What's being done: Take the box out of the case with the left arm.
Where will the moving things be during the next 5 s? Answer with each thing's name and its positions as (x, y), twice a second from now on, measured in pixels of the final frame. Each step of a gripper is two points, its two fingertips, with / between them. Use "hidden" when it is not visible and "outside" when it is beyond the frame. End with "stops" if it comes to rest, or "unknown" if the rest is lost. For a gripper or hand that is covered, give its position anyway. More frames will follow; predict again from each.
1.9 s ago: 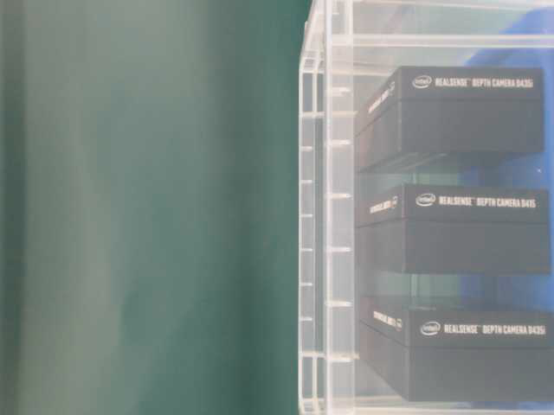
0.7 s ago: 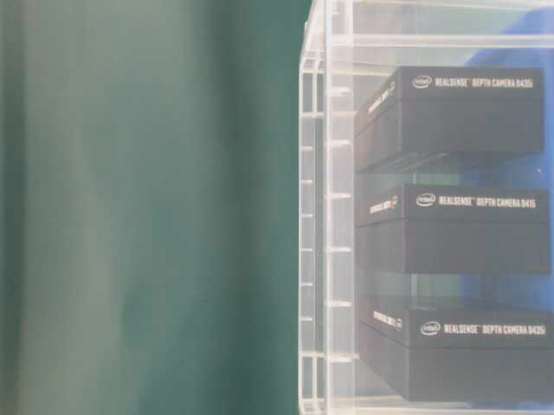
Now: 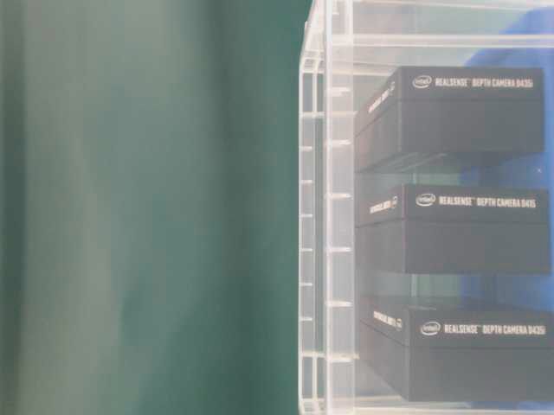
robot's left gripper: outside outside outside outside outside outside outside outside outside outside/(168, 388) (198, 351)/(184, 246)

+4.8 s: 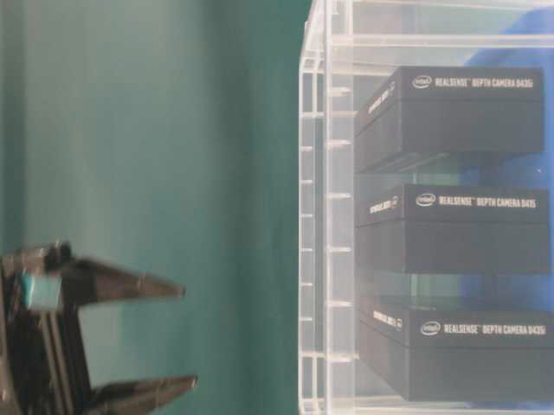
robot's left gripper: (188, 395)/(174, 290) (212, 295)/(196, 190) (235, 277)/(223, 172) (235, 277)/(224, 173) (235, 276)/(223, 172) (236, 273)/(224, 170) (271, 275)/(264, 171) (311, 281)/(306, 178) (354, 285)/(349, 184) (391, 286)/(385, 186) (407, 287)/(403, 193)

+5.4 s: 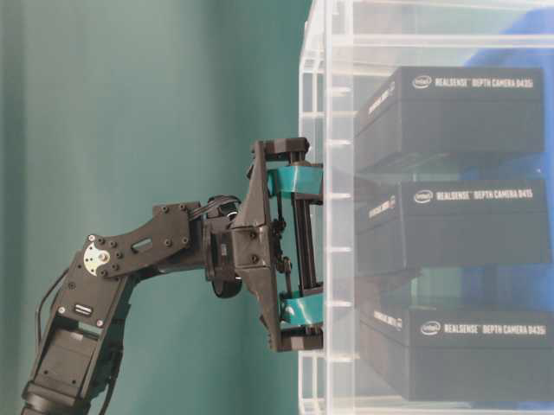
black RealSense D415 box: (454, 226) (452, 226) (408, 223) (316, 229) (224, 234) (170, 238) (171, 240) (170, 240) (164, 235) (133, 223) (91, 219)
robot's left gripper: (407, 264)/(401, 203) (407, 264)/(401, 202) (362, 264)/(359, 202) (223, 255)/(219, 192) (131, 275)/(125, 211) (131, 277)/(125, 212) (131, 278)/(125, 213) (131, 277)/(125, 213) (125, 274)/(119, 206) (72, 285)/(64, 189) (3, 308)/outside

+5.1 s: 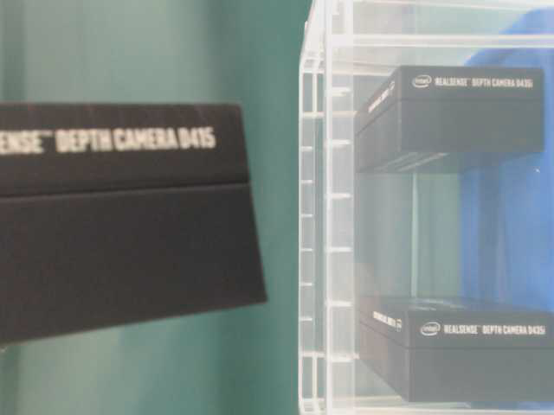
black RealSense D415 box: (82, 218) (278, 228) (455, 239) (521, 248) (539, 245) (551, 226) (552, 199) stops
robot's left gripper: (6, 307)/outside (177, 300)/(164, 170) (412, 300)/(392, 174) outside/(540, 182) outside/(540, 166) outside/(539, 146) outside/(522, 93) (446, 265)/(385, 63) (128, 304)/(77, 102) (138, 367)/(100, 173) outside

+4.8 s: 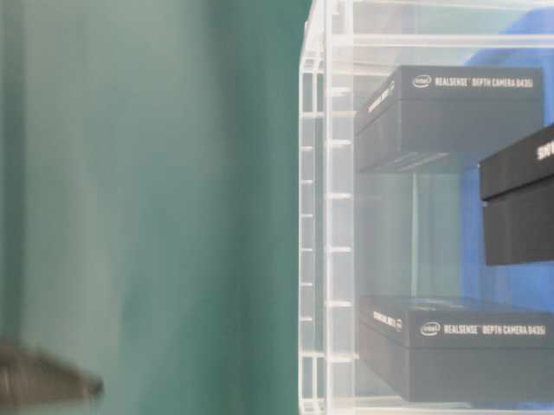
robot's left gripper: outside/(91, 346) outside outside outside outside outside outside/(192, 392) (209, 374)/(196, 272) (209, 374)/(196, 272) (211, 376)/(199, 274) (217, 380)/(206, 277)

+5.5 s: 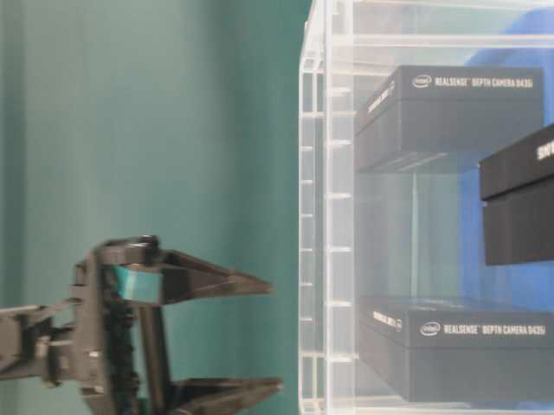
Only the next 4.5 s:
black RealSense D435i box: (458, 348) (458, 348) (458, 345) (457, 349) (456, 352) (418, 359) (293, 356) (161, 354) (137, 357) (138, 358)
black RealSense D435i box: (450, 118) (450, 118) (450, 118) (450, 118) (449, 119) (446, 127) stops
clear plastic case: (433, 212) (433, 212) (433, 212) (433, 212) (432, 213) (431, 220) stops
robot's left gripper: (271, 386)/(264, 284) (340, 385)/(331, 287) (395, 377)/(390, 280) (400, 370)/(397, 301) (400, 370)/(396, 308) (383, 398)/(384, 334) (237, 375)/(231, 312) (103, 381)/(92, 317) (94, 383)/(83, 319) (94, 384)/(83, 319)

